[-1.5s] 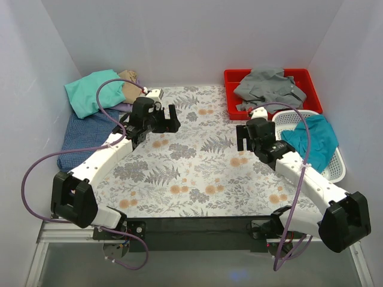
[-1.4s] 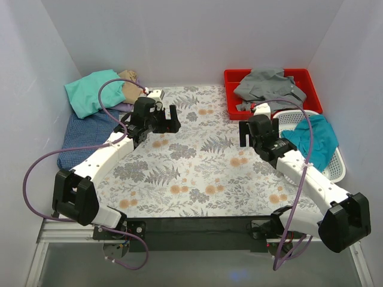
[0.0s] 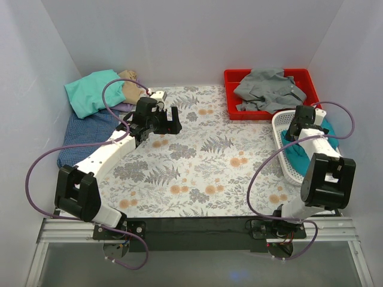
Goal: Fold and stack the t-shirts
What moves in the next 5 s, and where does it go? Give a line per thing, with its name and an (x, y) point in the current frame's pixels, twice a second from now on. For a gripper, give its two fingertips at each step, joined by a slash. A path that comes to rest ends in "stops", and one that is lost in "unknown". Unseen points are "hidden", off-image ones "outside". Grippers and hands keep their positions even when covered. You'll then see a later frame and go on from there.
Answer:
teal t-shirt: (310, 145) (289, 131) (268, 116) (245, 107) (193, 164) (178, 181) (178, 181) (178, 181) (178, 181) (196, 110) (197, 136)
robot's left gripper: (163, 126)/(182, 127) (164, 128)/(182, 130) (164, 128)/(182, 129) (158, 125)/(178, 124) (122, 115)/(143, 106) (145, 134)/(165, 133) (160, 168)/(177, 166) (158, 169)/(178, 166) (172, 169)/(173, 169) (195, 89)/(196, 89) (192, 112)/(193, 113)
robot's right gripper: (295, 141)/(314, 149) (297, 150)/(302, 152) (300, 123)/(300, 123) (247, 94)/(247, 94) (198, 137)/(204, 133) (209, 138)/(217, 135) (205, 154)/(213, 152) (204, 155)/(212, 153) (205, 156)/(213, 154) (215, 157)/(223, 155) (225, 143)/(236, 142)

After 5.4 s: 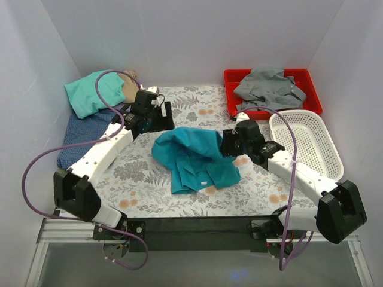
teal t-shirt: (196, 158) (194, 161) (194, 161) (195, 161) (198, 157) (202, 150) (207, 150) (211, 150) (200, 141) (195, 142) (196, 154)
robot's left gripper: (155, 127)/(173, 125) (153, 128)/(171, 125) (165, 153)/(182, 150) (163, 155)/(180, 150) (163, 152)/(180, 147) (176, 149)/(191, 146) (191, 164)/(206, 164) (195, 158)/(209, 159) (188, 151)/(190, 151) (137, 106)/(139, 106) (149, 118)/(151, 118)
robot's right gripper: (220, 149)/(230, 147) (217, 157)/(226, 155) (206, 156)/(214, 153) (192, 162)/(199, 157) (201, 134)/(201, 134) (226, 104)/(226, 104) (229, 110)/(229, 110) (229, 115)/(229, 115) (237, 123)/(237, 123) (256, 125)/(256, 125) (254, 155)/(264, 154)

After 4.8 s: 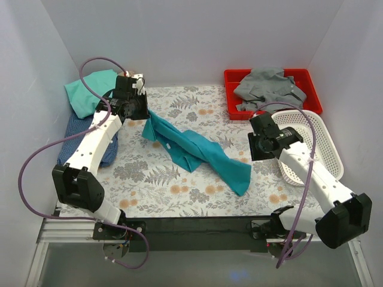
teal t-shirt: (196, 151) (196, 157) (196, 159) (196, 159) (197, 159) (198, 157) (195, 143) (190, 140) (190, 158) (190, 172) (189, 166)
robot's left gripper: (148, 116)/(150, 116) (162, 153)/(163, 153) (161, 156)/(163, 156) (161, 155)/(163, 155) (161, 155)/(162, 154) (155, 151)/(157, 150) (133, 120)/(135, 119) (115, 106)/(117, 106) (107, 119)/(109, 120) (121, 112)/(122, 112) (141, 115)/(143, 115)
robot's right gripper: (254, 157)/(262, 156) (215, 120)/(225, 118) (183, 127)/(191, 123) (179, 136)/(187, 132) (187, 132)/(187, 132) (203, 116)/(203, 116) (242, 110)/(242, 110) (269, 129)/(269, 129) (278, 128)/(278, 128) (252, 120)/(252, 120) (249, 118)/(249, 118)

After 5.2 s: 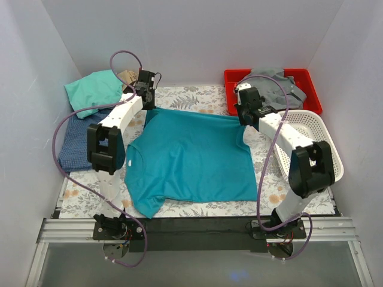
teal t-shirt: (189, 158) (187, 155) (186, 163) (189, 170) (191, 169) (191, 169) (191, 169) (191, 169) (190, 166) (192, 167) (193, 167)
robot's left gripper: (146, 108)/(147, 108) (145, 106)/(146, 106) (146, 127)/(147, 126) (135, 153)/(138, 153) (143, 146)/(147, 145) (153, 130)/(159, 129) (157, 133)/(162, 132) (153, 138)/(154, 138) (131, 122)/(132, 122) (125, 142)/(134, 138) (134, 137)/(143, 133)
robot's right gripper: (246, 119)/(246, 119) (237, 116)/(237, 116) (235, 133)/(235, 133) (247, 144)/(247, 144) (243, 140)/(249, 139) (237, 140)/(243, 139) (235, 142)/(241, 141) (235, 142)/(241, 141) (238, 152)/(242, 151) (242, 149)/(247, 148) (250, 138)/(256, 137)

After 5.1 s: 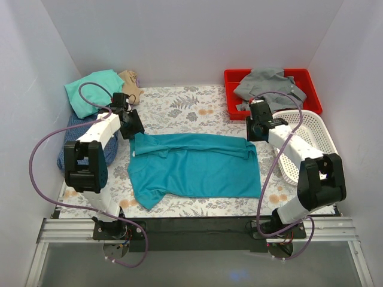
robot's left gripper: (134, 137)/(143, 133) (143, 140)/(150, 136) (145, 139)/(152, 136) (145, 141)/(152, 137) (145, 142)/(152, 139) (145, 142)/(152, 139) (141, 143)/(148, 140) (137, 144)/(144, 141) stops
robot's right gripper: (251, 138)/(257, 138) (248, 149)/(253, 150) (241, 148)/(241, 148) (242, 145)/(247, 147) (242, 152)/(248, 155) (239, 148)/(245, 150) (241, 148)/(241, 148) (248, 139)/(248, 139) (252, 122)/(252, 122) (240, 135)/(242, 136) (239, 152)/(242, 153)

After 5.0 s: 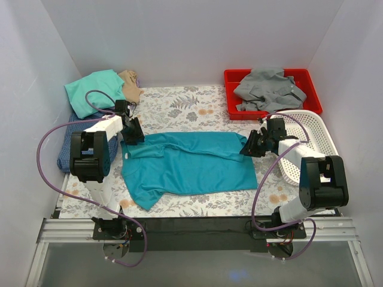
robot's right gripper: (241, 152)/(244, 153) (241, 155)/(244, 157) (239, 155)/(239, 155) (241, 123)/(241, 123) (245, 117)/(245, 117) (239, 111)/(239, 111) (241, 134)/(241, 134) (244, 129)/(244, 129) (243, 120)/(243, 120) (239, 120)/(239, 120) (241, 144)/(241, 144)

